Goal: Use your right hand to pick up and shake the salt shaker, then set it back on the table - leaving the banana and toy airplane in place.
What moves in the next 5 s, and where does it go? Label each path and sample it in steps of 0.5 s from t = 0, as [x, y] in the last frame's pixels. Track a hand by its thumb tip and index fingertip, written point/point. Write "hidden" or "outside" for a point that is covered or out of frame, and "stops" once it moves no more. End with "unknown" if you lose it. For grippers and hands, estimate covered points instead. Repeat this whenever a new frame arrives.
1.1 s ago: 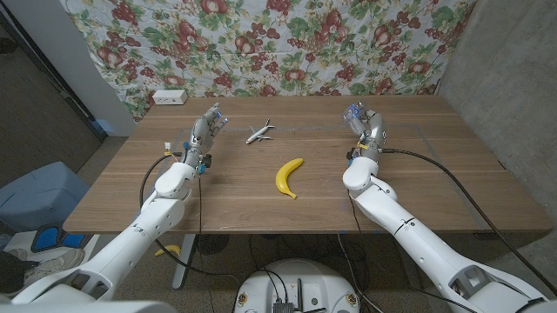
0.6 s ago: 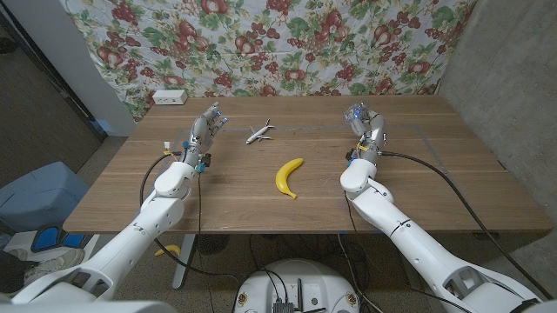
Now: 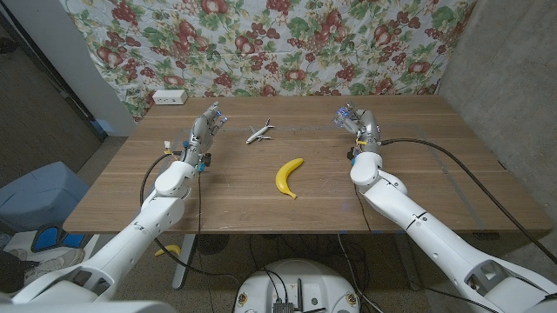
clear glass salt shaker: [345, 115] [339, 118] [345, 115] [356, 112] [359, 112] [351, 114] [344, 115] [339, 117] [335, 120] [331, 123] [328, 128]
right robot hand: [341, 117]/[344, 109] [336, 122]/[337, 113] [342, 117]/[345, 109] [354, 115]/[357, 106] [357, 116]/[361, 106] [349, 116]/[352, 107] [341, 118]/[343, 109] [335, 120]/[338, 112] [331, 123]/[333, 115] [327, 127]/[330, 119] [324, 130]/[327, 124]

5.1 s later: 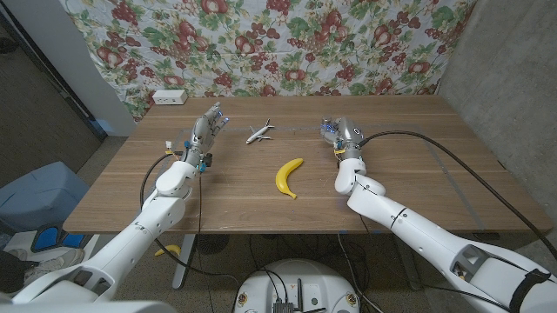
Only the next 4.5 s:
right robot hand: [323, 131]/[326, 125] [321, 135]/[325, 129] [320, 137]/[324, 131] [320, 139]/[323, 133] [322, 140]/[325, 132] [322, 137]/[328, 129] [323, 129]/[332, 124] [324, 121]/[335, 119] [330, 115]/[338, 111] [340, 112]/[339, 101]

